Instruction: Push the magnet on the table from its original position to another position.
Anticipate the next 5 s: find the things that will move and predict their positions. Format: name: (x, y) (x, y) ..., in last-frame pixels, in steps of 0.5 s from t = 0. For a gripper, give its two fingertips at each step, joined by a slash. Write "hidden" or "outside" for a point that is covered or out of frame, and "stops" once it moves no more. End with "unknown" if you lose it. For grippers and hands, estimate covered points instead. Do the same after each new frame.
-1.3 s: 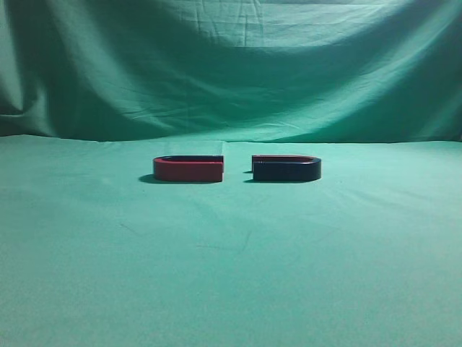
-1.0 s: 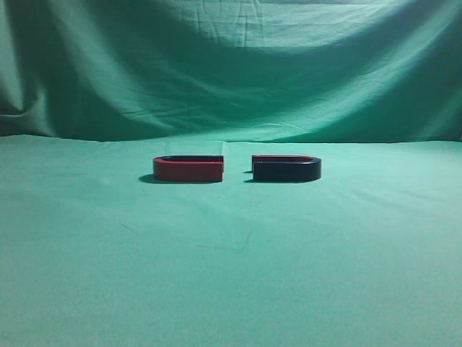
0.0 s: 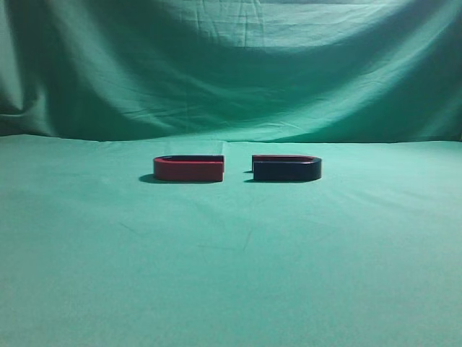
horseshoe magnet with dark blue front: (287, 168) (287, 168) (287, 168) (287, 168) (287, 168) (281, 168) (264, 168) (251, 168) stops
robot's right gripper: outside outside (457, 181)/(457, 181) (357, 165)/(357, 165) (329, 162)/(329, 162) (320, 158)/(320, 158) (296, 156)/(296, 156) (289, 148)/(289, 148) (312, 99)/(312, 99) (409, 75)/(409, 75) outside

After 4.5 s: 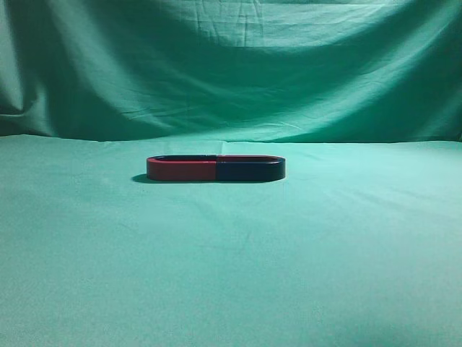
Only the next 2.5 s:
robot's right gripper: (414, 77)/(414, 77) outside outside outside outside outside

